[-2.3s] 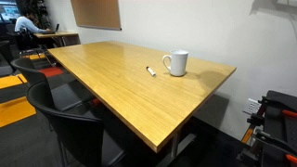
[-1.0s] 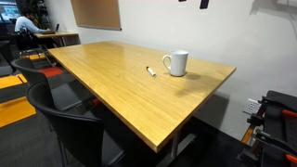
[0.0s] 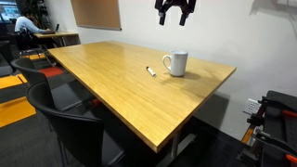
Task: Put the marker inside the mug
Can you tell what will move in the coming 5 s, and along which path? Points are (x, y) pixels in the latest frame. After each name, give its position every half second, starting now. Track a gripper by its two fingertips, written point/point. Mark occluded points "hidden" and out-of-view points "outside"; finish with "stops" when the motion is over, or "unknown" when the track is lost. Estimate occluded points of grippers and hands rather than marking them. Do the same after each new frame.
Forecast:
gripper: (180, 25)/(162, 25) (173, 32)/(154, 32) (167, 40)/(149, 40) (163, 47)/(147, 49) (161, 53)/(146, 56) (162, 54)/(146, 56) (159, 58)/(144, 60) (154, 61)/(140, 63) (153, 64)/(139, 65) (152, 67)/(139, 68) (152, 69)/(141, 70)

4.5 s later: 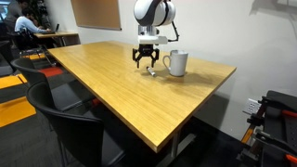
white marker with black cap: (151, 71) (151, 71) (150, 72) (148, 72) (148, 71) (149, 65) (150, 56) (151, 49) (151, 43) (153, 41) (156, 40)
gripper: (152, 67)/(139, 68) (152, 69)/(141, 70) (153, 70)/(142, 71) (149, 72)/(146, 72) (148, 72)/(145, 72) (150, 65)/(147, 66) (151, 56)/(148, 57) (151, 48)/(149, 50) (152, 43)/(149, 44) (153, 41)/(150, 42) (156, 38)/(153, 39)

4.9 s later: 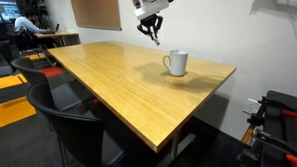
white marker with black cap: (156, 40) (159, 39) (163, 37) (167, 34) (172, 32) (175, 31) (173, 30) (170, 30) (170, 33) (174, 35) (178, 36)
gripper: (156, 38)/(153, 40) (159, 36)/(155, 37) (164, 33)/(161, 34) (170, 31)/(167, 31) (177, 27)/(174, 27) (178, 27)/(175, 27) (176, 28)/(173, 29) (172, 25)/(169, 26) (173, 29)/(170, 29) (178, 32)/(174, 32) (181, 32)/(178, 33)

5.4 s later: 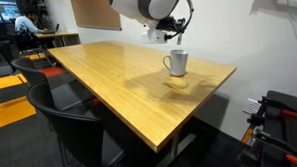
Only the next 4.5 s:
white marker with black cap: (180, 36) (181, 41) (179, 53) (177, 62) stops
gripper: (183, 32)/(180, 33) (184, 34)/(180, 35) (187, 34)/(174, 35) (185, 31)/(170, 32) (180, 28)/(164, 29) (174, 24)/(156, 25) (171, 22)/(152, 24) (175, 22)/(156, 27) (178, 23)/(160, 27) (193, 26)/(178, 31)

